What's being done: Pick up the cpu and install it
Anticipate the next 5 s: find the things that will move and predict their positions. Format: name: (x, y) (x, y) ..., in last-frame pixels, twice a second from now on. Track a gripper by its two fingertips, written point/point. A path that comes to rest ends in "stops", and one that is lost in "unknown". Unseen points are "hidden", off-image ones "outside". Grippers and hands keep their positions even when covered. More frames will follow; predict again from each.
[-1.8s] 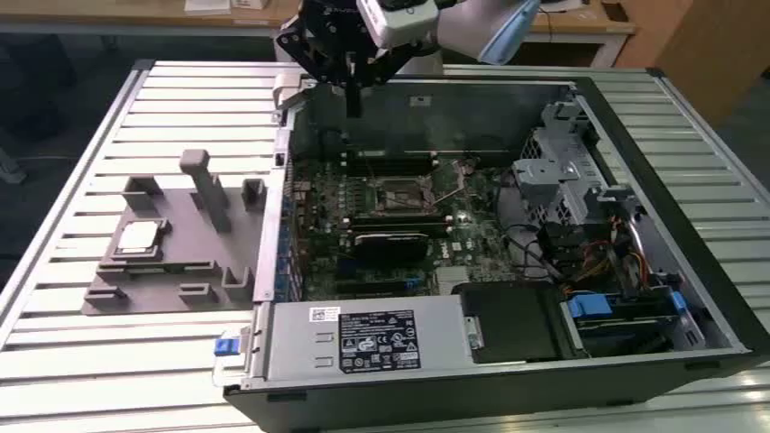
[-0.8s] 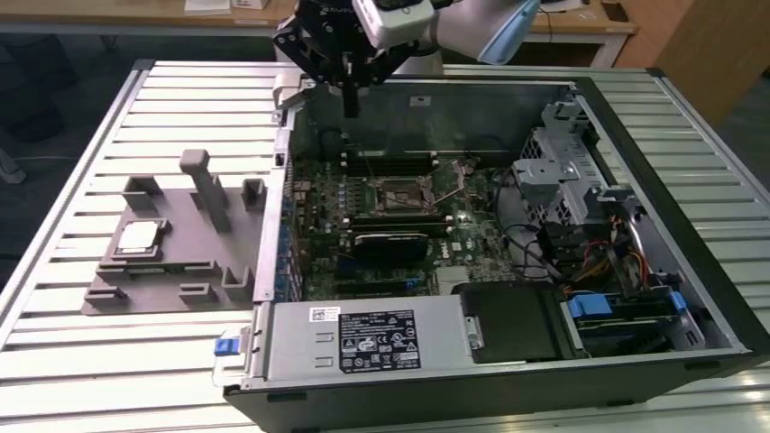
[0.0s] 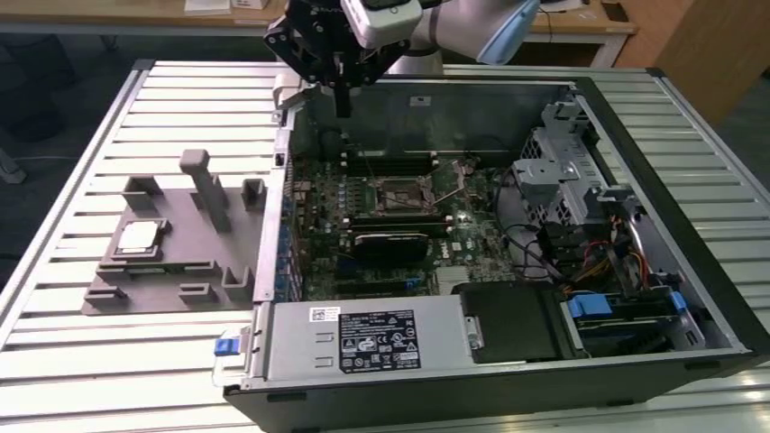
gripper: (346, 124)/(346, 124) (340, 124)/(340, 124) (334, 124)/(334, 124) (327, 124)/(327, 124) (320, 124)/(319, 124) (312, 124)/(312, 124) (304, 124)/(303, 124) (296, 125)/(295, 125) (287, 125)/(286, 125) (277, 125)/(276, 125) (266, 125)/(266, 125)

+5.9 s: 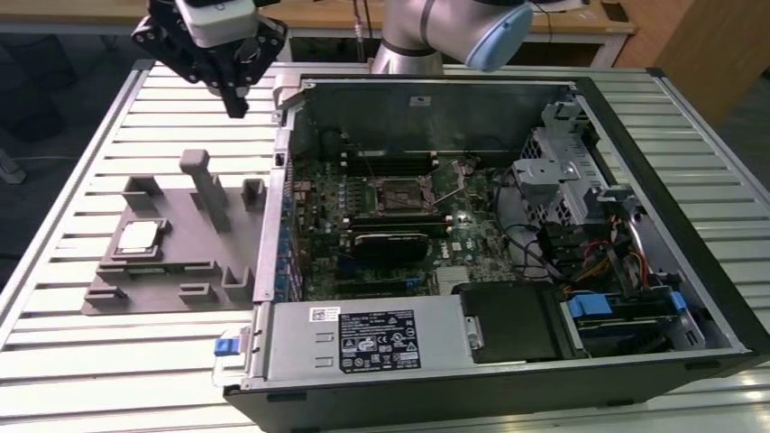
gripper: (246, 125)/(245, 125) (234, 125)/(234, 125) (222, 125)/(222, 125) (210, 125)/(210, 125) (198, 125)/(198, 125) (186, 125)/(186, 125) (174, 125)/(174, 125) (162, 125)/(161, 125) (150, 125)/(149, 125) (138, 125)/(137, 125) (125, 125)/(125, 125)

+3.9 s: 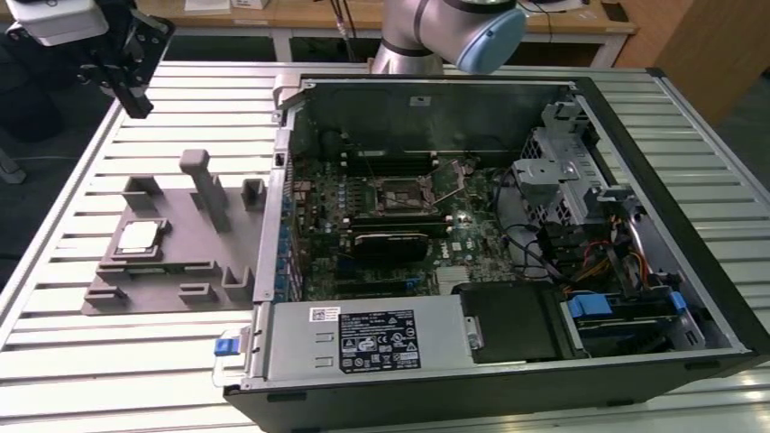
gripper: (152, 125)/(152, 125) (140, 125)/(139, 125) (128, 125)/(127, 125) (118, 127)/(117, 127) (116, 134)/(115, 134) (119, 140)/(119, 140) (123, 146)/(122, 146) (126, 152)/(125, 152) (128, 158)/(128, 158) (131, 163)/(130, 163) (133, 168)/(133, 168)

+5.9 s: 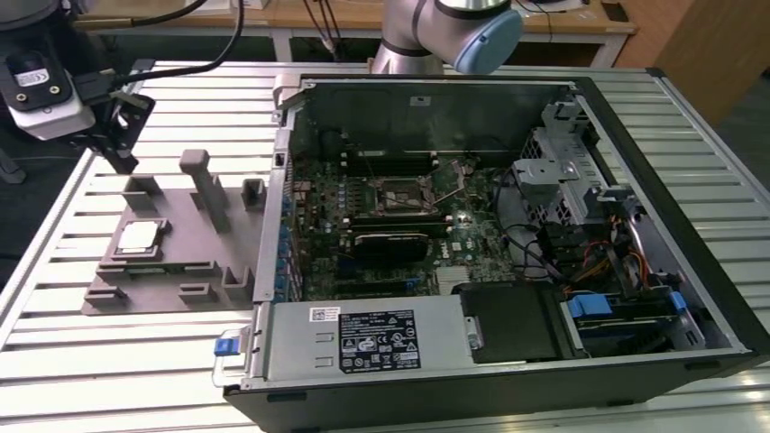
gripper: (138, 177)/(138, 177) (139, 178)/(139, 178) (139, 179)/(139, 179) (139, 180)/(139, 180) (139, 181)/(138, 181) (139, 184)/(138, 184) (140, 186)/(139, 186) (141, 188)/(140, 188) stops

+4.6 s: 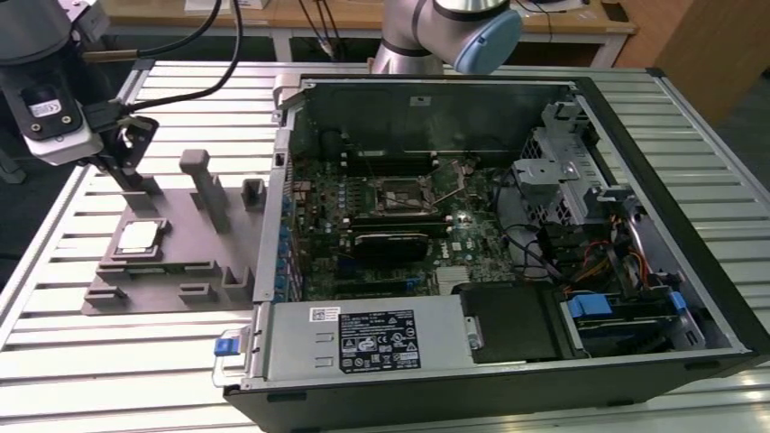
gripper: (142, 191)/(141, 191) (143, 193)/(142, 193) (143, 194)/(143, 194) (144, 197)/(144, 197) (145, 199)/(145, 199) (145, 202)/(145, 202) (144, 206)/(144, 206) (144, 209)/(144, 209) (143, 212)/(143, 212) (142, 215)/(141, 215) (138, 219)/(137, 219)

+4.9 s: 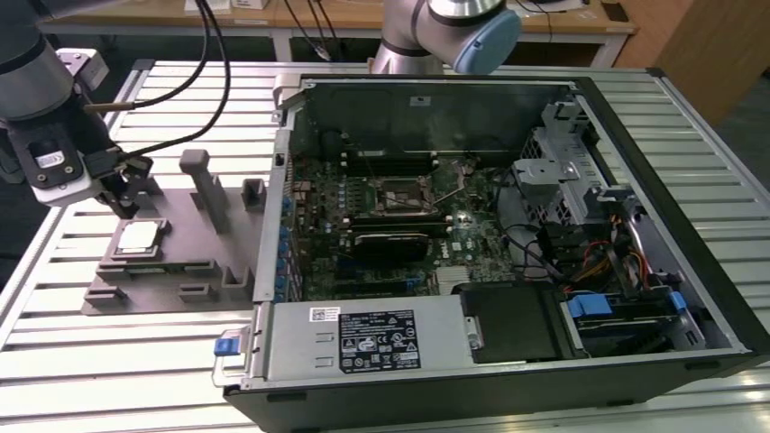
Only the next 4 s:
gripper: (138, 219)/(138, 219) (135, 223)/(134, 223) (135, 227)/(135, 227) (138, 231)/(138, 231) (142, 233)/(141, 233) (145, 236)/(145, 236) (146, 237)/(145, 237) (146, 237)/(145, 237) (153, 238)/(139, 237)

